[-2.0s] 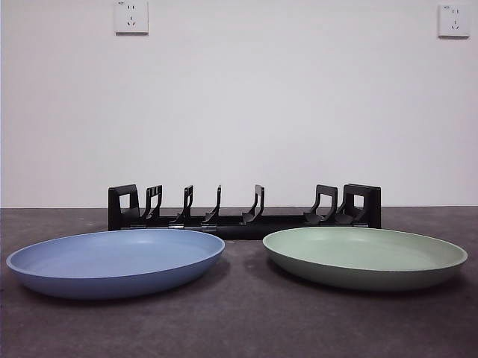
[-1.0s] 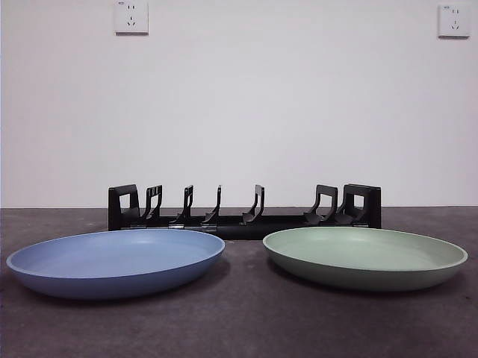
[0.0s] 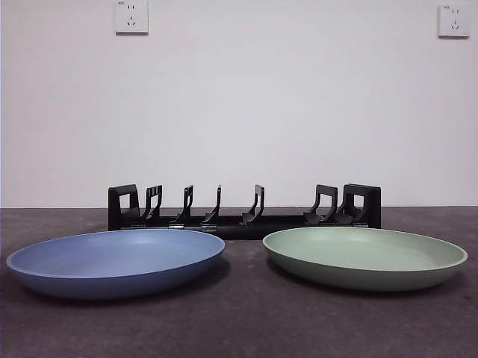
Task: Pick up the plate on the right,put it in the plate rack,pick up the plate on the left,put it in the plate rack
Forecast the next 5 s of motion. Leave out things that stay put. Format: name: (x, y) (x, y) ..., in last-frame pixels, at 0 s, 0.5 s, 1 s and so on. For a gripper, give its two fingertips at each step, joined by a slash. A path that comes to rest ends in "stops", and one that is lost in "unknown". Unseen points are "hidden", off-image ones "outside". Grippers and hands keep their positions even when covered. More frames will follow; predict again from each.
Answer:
green plate: (364, 258) (364, 258) (364, 258) (364, 258) (362, 258) (349, 243) (340, 162) (323, 85) (266, 39) (221, 30) (219, 36)
left gripper: outside outside outside outside outside outside (139, 6)/(148, 0) (177, 16)/(186, 7) (213, 27)/(222, 15) (214, 29)/(223, 18) (208, 26)/(217, 16)
right gripper: outside (455, 43)/(477, 57) (426, 152)/(477, 166) (401, 222)/(463, 235) (402, 244)/(452, 254) (418, 239)/(427, 241) (411, 154)/(419, 158) (401, 82)/(409, 89) (353, 55)/(355, 63) (314, 55)/(310, 64) (312, 59)/(308, 68)

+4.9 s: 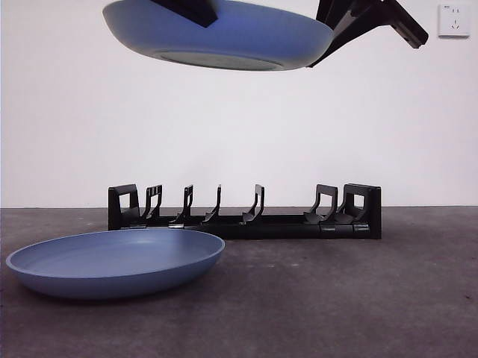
green plate: (218, 34) (222, 43) (217, 44) (214, 47) (203, 57) (198, 55) (194, 8) (187, 65) (186, 127) (177, 166) (178, 171)
left gripper: (208, 26)/(217, 16) (208, 25)/(217, 16) (204, 29)/(213, 20) (202, 31)/(211, 22) (200, 32)/(209, 24) (205, 28)/(212, 20) outside (189, 5)/(192, 4) (192, 73)/(195, 71) (188, 123)/(191, 120) (178, 134)/(192, 124)
right gripper: (311, 58)/(307, 67) (314, 61)/(311, 70) (310, 60)/(308, 69) (305, 56)/(308, 69) (291, 42)/(313, 73) outside outside outside outside outside outside

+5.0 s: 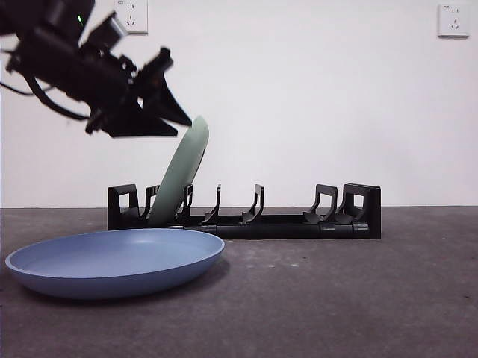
blue plate: (116, 263) (116, 263) (116, 263) (116, 263) (116, 263) (116, 263) (124, 238) (196, 109) (205, 37) (209, 47) (216, 57)
left gripper: (178, 134)/(192, 125) outside outside outside outside outside outside outside (149, 68)/(163, 7) (169, 51)/(175, 36) (175, 51)/(182, 40)
right gripper: outside outside (219, 130)/(255, 150) (199, 217)/(235, 228) (190, 230)/(226, 240) (195, 243)/(219, 248) (215, 228)/(221, 227) (282, 104)/(288, 106) (299, 61)/(301, 68) (300, 62)/(302, 71) (297, 38)/(319, 63)

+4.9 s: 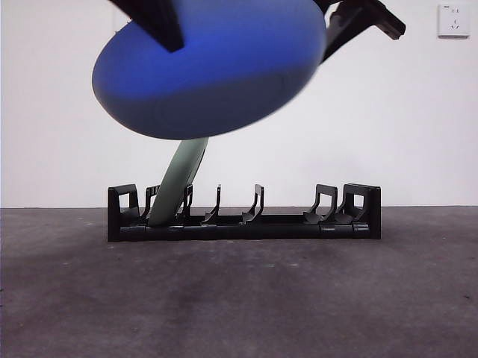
blue plate: (209, 60) (244, 46) (262, 59) (252, 118) (246, 158) (249, 170) (252, 176) stops
left gripper: (175, 51)/(182, 40) outside outside (273, 88)/(279, 87) (268, 134)/(273, 132) (263, 152)/(276, 150) (254, 160)/(281, 157) (211, 49)/(239, 34) outside outside outside

